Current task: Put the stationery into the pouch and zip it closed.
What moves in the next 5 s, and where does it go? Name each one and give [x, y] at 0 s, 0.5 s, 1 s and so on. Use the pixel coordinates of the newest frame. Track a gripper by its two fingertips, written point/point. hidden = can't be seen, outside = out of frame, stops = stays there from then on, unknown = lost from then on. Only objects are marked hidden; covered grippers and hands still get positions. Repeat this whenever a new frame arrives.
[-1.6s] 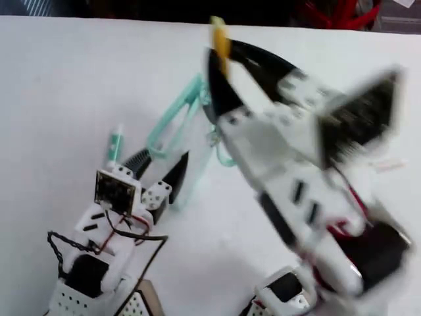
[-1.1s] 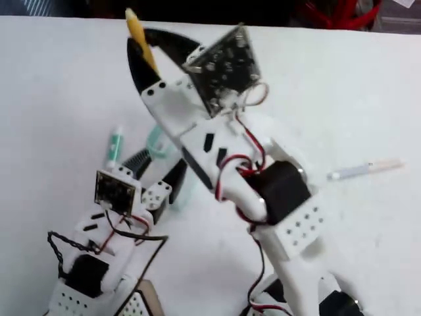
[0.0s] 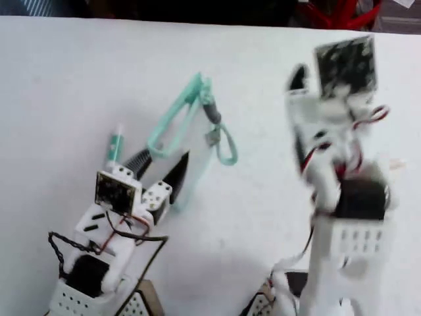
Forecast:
pink and lavender pen: [366, 170] [366, 170] [366, 170] [358, 166] [326, 153] [260, 120] [205, 54] [174, 47] hidden hidden hidden
right gripper: [302, 64]/[331, 62] [323, 101]/[348, 104] [344, 138]/[365, 147] [348, 159]/[363, 166] [316, 145]/[327, 143] [253, 112]/[265, 106] [192, 58]/[213, 48] [161, 60]/[182, 50] [170, 65]/[197, 57] [191, 65]/[225, 59] [211, 65]/[253, 61]

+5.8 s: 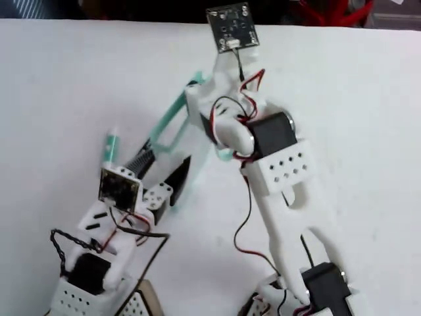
translucent teal zipper pouch: [184, 144] [191, 146] [199, 149] [203, 150] stops
red and black pen: hidden hidden hidden [140, 153] [140, 153] [135, 150] [120, 133] [127, 112] [175, 111] [203, 104] [203, 109]
left gripper: [155, 141]/[191, 155] [145, 150]/[179, 162] [136, 159]/[166, 169] [127, 151]/[157, 160] [129, 141]/[149, 145] [138, 136]/[147, 138] [123, 117]/[132, 120] [120, 95]/[134, 100] [166, 93]/[183, 98] [197, 86]/[211, 93] [196, 90]/[210, 97]
right gripper: [192, 82]/[220, 79] [205, 86]/[228, 86] [218, 91]/[235, 92] [226, 93]/[239, 95] [225, 92]/[238, 94] [225, 92]/[238, 94] [227, 93]/[239, 95] [227, 93]/[239, 95] [227, 93]/[239, 95] [225, 91]/[238, 94] [223, 90]/[237, 94]

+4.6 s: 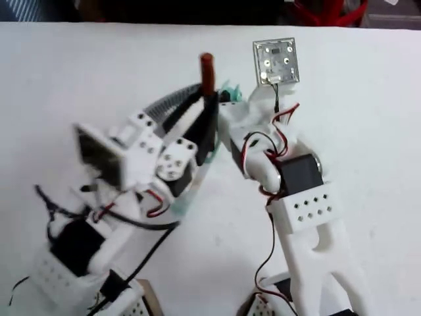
translucent teal zipper pouch: [203, 150] [202, 150] [199, 150] [192, 148] [192, 149] [192, 149] [192, 149] [192, 150] [194, 151] [196, 153] [197, 154]
red and black pen: [209, 103] [201, 111] [210, 135] [192, 143] [196, 141] [196, 142] [196, 142] [196, 142] [197, 144] [197, 147] [197, 148]
green and white glue stick: hidden hidden hidden hidden hidden [106, 150] [104, 146] [108, 139] [138, 125] [169, 111] [190, 105]
left gripper: [203, 84]/[217, 92] [195, 92]/[209, 99] [116, 85]/[149, 85] [105, 111]/[142, 113] [85, 126]/[120, 127] [85, 129]/[117, 130] [92, 132]/[115, 133] [103, 130]/[119, 133] [132, 112]/[151, 117] [160, 95]/[184, 100] [179, 87]/[206, 92]
right gripper: [225, 91]/[238, 94] [223, 90]/[236, 93] [226, 90]/[239, 93] [207, 88]/[220, 91] [208, 91]/[221, 93] [209, 92]/[222, 95] [209, 93]/[222, 95] [210, 93]/[222, 96] [212, 96]/[225, 98] [214, 99]/[228, 101] [215, 100]/[229, 102]

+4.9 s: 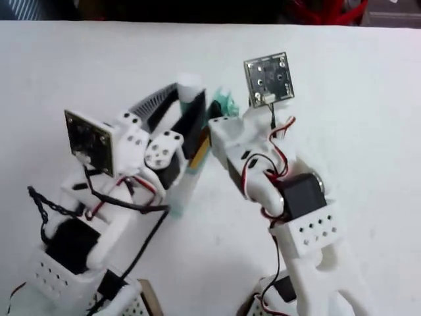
translucent teal zipper pouch: [197, 154] [197, 154] [197, 154] [196, 154] [197, 153] [195, 152] [183, 153] [172, 152] [179, 142] [177, 142] [174, 142]
green and white glue stick: [190, 102] [189, 117] [187, 135] [189, 154] hidden hidden hidden hidden hidden hidden hidden
left gripper: [179, 84]/[206, 89] [180, 100]/[206, 105] [176, 117]/[207, 124] [161, 134]/[199, 146] [172, 139]/[212, 161] [180, 137]/[214, 158] [157, 145]/[192, 161] [130, 162]/[173, 176] [136, 169]/[178, 187] [156, 144]/[193, 156] [152, 141]/[182, 146]
right gripper: [215, 100]/[229, 102] [215, 100]/[229, 102] [215, 101]/[229, 103] [213, 102]/[227, 103] [215, 102]/[228, 104] [210, 101]/[223, 103] [187, 106]/[199, 107] [165, 108]/[177, 107] [177, 89]/[189, 88] [177, 92]/[191, 89] [177, 98]/[201, 89]

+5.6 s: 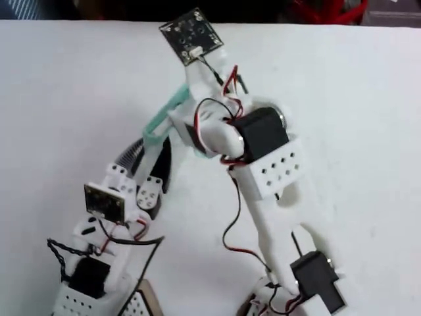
translucent teal zipper pouch: [169, 142] [163, 137] [163, 138] [162, 137] [160, 138] [158, 139] [158, 139] [160, 139] [159, 141] [155, 141] [154, 145]
left gripper: [147, 136]/[168, 135] [134, 134]/[155, 131] [134, 134]/[155, 131] [134, 135]/[160, 133] [133, 138]/[167, 136] [132, 139]/[166, 137] [134, 139]/[167, 137] [135, 141]/[165, 137] [134, 143]/[157, 136] stops
right gripper: [176, 105]/[214, 89] [193, 91]/[229, 76] [162, 95]/[197, 64] [159, 82]/[180, 75] [157, 72]/[175, 67] [147, 79]/[164, 73] [149, 88]/[163, 82] [159, 90]/[171, 85] [162, 95]/[173, 90] [148, 89]/[159, 86] [146, 117]/[157, 112]

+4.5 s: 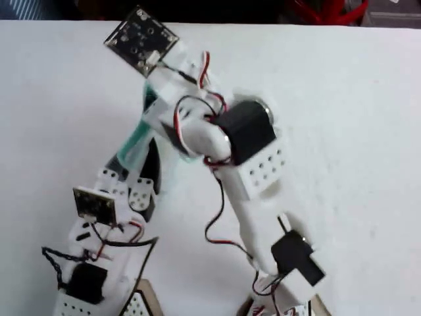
right gripper: [148, 89]/[159, 86] [146, 117]/[157, 112] [147, 126]/[158, 121] [135, 163]/[146, 154] [146, 122]/[160, 112] [145, 105]/[159, 98] [146, 107]/[158, 102] [151, 117]/[161, 112] [137, 146]/[147, 140] [129, 180]/[136, 171] [132, 192]/[140, 178]

